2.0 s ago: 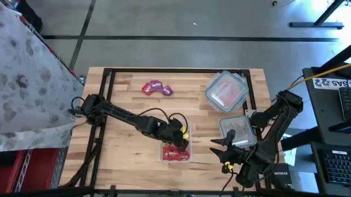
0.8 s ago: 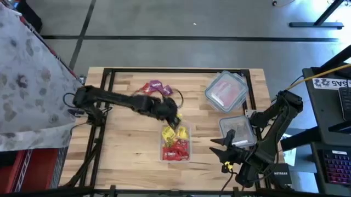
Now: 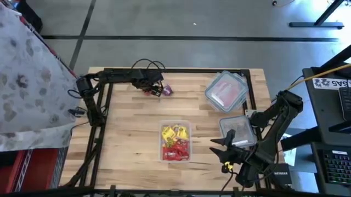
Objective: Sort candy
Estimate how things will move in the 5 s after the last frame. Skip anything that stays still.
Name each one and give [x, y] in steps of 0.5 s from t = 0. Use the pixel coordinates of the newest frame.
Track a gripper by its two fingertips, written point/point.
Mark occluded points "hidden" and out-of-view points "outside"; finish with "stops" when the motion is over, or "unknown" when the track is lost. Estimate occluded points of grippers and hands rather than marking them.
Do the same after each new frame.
red wrapped candy: [148, 89] hidden hidden hidden hidden hidden [165, 145] stops
left gripper: [145, 93]/[152, 86] [147, 92]/[151, 87] [153, 105]/[156, 101] [164, 140]/[168, 136] [164, 150]/[168, 147] [163, 148]/[168, 144] [166, 140]/[174, 134] [170, 99]/[175, 91] [165, 95]/[171, 88] [166, 94]/[169, 90] [169, 107]/[173, 103]

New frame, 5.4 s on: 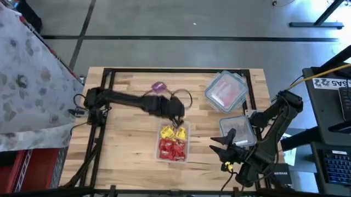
left gripper: [172, 117]/[175, 113] [172, 135]/[175, 132] [173, 146]/[177, 142] [175, 146]/[180, 141] [172, 131]/[179, 125] [166, 112]/[173, 106] [160, 96]/[165, 90] [161, 93]/[165, 89] [164, 122]/[168, 119] [166, 146]/[170, 143] [168, 150]/[172, 147]

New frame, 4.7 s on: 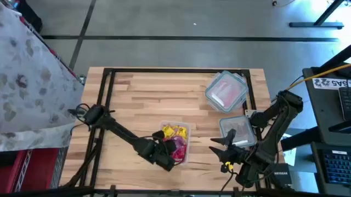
lidded container with grey contents: [237, 132] [237, 132] [237, 132] [237, 132] [237, 132] [238, 132] [238, 132] [237, 132] [236, 134] [235, 136] [235, 138]
left gripper: [167, 150]/[171, 148] [168, 150]/[173, 146] [169, 150]/[175, 145] [166, 150]/[173, 144] [170, 152]/[171, 143] [173, 153]/[170, 143] stops
right gripper: [208, 147]/[210, 139] [214, 136]/[215, 129] [217, 125]/[219, 118] [213, 108]/[222, 106] [214, 105]/[223, 103] [215, 104]/[224, 102] [214, 106]/[224, 104] [216, 106]/[225, 104] [216, 105]/[224, 103] [216, 104]/[221, 103] [216, 103]/[219, 102]

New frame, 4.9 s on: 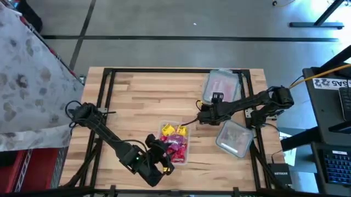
clear lid with blue rim: [221, 89] [220, 88] [218, 89] [205, 96] [192, 111] [182, 130] [178, 138] [176, 142] [174, 142] [174, 144] [173, 145]
container with pink packets: [222, 91] [221, 92] [220, 93] [220, 97] stops
left gripper: [175, 153]/[171, 143] [175, 153]/[171, 143] [175, 152]/[171, 143] [172, 152]/[168, 142] [170, 152]/[165, 143] [168, 153]/[163, 144] [168, 152]/[163, 144] [169, 152]/[164, 143] [166, 155]/[160, 145] [157, 160]/[149, 147] [151, 166]/[145, 154]
right gripper: [216, 103]/[219, 102] [216, 102]/[219, 101] [215, 102]/[217, 101] [208, 108]/[210, 106] [198, 120]/[200, 118] [185, 138]/[187, 136] [178, 150]/[181, 148] [176, 155]/[180, 153] [179, 155]/[185, 152] [195, 155]/[202, 151] [195, 155]/[203, 149]

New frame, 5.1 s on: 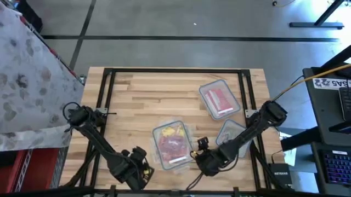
clear container of candies: [173, 142] [174, 142] [175, 141] [176, 141] [175, 141] [175, 141] [174, 142] [172, 142] [169, 142] stops
clear lid with blue rim: [173, 145] [174, 143] [174, 140] [175, 139] [175, 139] [174, 140] [173, 142] [172, 142] [169, 142] stops
left gripper: [150, 167]/[145, 156] [156, 156]/[152, 146] [160, 147]/[155, 138] [161, 146]/[157, 137] [155, 149]/[150, 140] [154, 152]/[148, 145] [152, 154]/[146, 150] [154, 156]/[148, 152] [160, 155]/[155, 148] [166, 155]/[162, 145] [171, 151]/[166, 140]
right gripper: [193, 155]/[201, 149] [190, 156]/[197, 149] [188, 157]/[194, 150] [188, 156]/[195, 150] [191, 153]/[198, 147] [193, 144]/[199, 138] [194, 136]/[200, 129] [194, 133]/[199, 127] [190, 140]/[195, 134] [187, 148]/[190, 141] [183, 149]/[186, 143]

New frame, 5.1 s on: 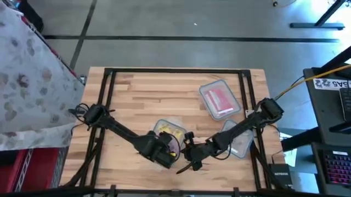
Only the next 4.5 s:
clear container of candies: [167, 143] [164, 142] [162, 141] [163, 142] [166, 145] [165, 145] [165, 144] [163, 143] [162, 135] [162, 134]
clear lid with blue rim: [166, 142] [163, 141] [162, 141] [163, 141] [166, 145] [165, 145] [165, 144] [163, 143] [162, 134] [162, 134]
left gripper: [172, 150]/[167, 140] [169, 150]/[165, 140] [168, 150]/[163, 140] [169, 150]/[165, 140] [170, 153]/[166, 143] [170, 153]/[165, 143] [171, 151]/[166, 141] [166, 148]/[162, 137] [164, 143]/[160, 133] [163, 142]/[159, 132]
right gripper: [182, 149]/[185, 143] [178, 149]/[182, 143] [177, 148]/[182, 142] [182, 140]/[185, 136] [183, 123]/[185, 118] [183, 131]/[185, 127] [182, 131]/[184, 127] [180, 133]/[183, 128] [183, 150]/[185, 145] [183, 143]/[185, 138]

